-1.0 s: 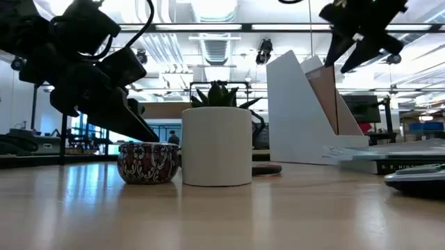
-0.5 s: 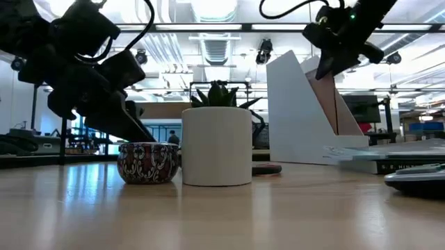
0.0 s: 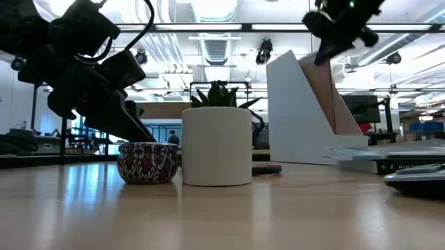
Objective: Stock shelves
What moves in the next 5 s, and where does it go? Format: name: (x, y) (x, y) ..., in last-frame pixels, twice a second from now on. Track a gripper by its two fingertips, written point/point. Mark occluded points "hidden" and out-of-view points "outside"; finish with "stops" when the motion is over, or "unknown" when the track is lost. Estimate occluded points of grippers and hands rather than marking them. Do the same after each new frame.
brown notebook: (314, 104) (297, 31) (312, 49) (327, 67) (342, 85) (380, 110) (401, 130) (407, 147) stops
left gripper: (154, 146)/(158, 143) (154, 147)/(157, 144) (157, 144)/(160, 141) (159, 141)/(162, 138) (161, 138)/(165, 135) (161, 138)/(165, 134) (164, 129)/(167, 125) (167, 91)/(168, 86) (158, 45)/(153, 35) (130, 58)/(127, 51) (114, 74)/(118, 55)
right gripper: (315, 65)/(318, 65) outside outside outside (328, 36)/(332, 36) (368, 84)/(371, 84) (380, 120)/(384, 120) (354, 122)/(359, 123) (301, 99)/(308, 108) (305, 76)/(308, 79) (332, 62)/(339, 81)

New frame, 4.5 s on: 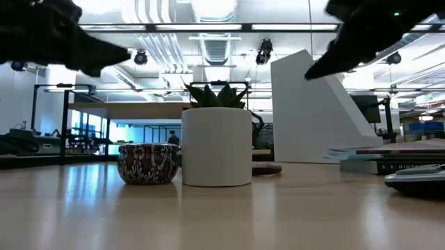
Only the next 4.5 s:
left gripper: (130, 58)/(127, 51) (114, 74)/(118, 55) (98, 91)/(108, 58) (95, 99)/(109, 66) (95, 104)/(112, 75) (94, 109)/(114, 83) (94, 112)/(114, 88) (93, 115)/(114, 93) stops
right gripper: (305, 76)/(308, 79) (332, 62)/(339, 81) (358, 47)/(369, 82) (363, 47)/(376, 84) (363, 51)/(376, 86) stops

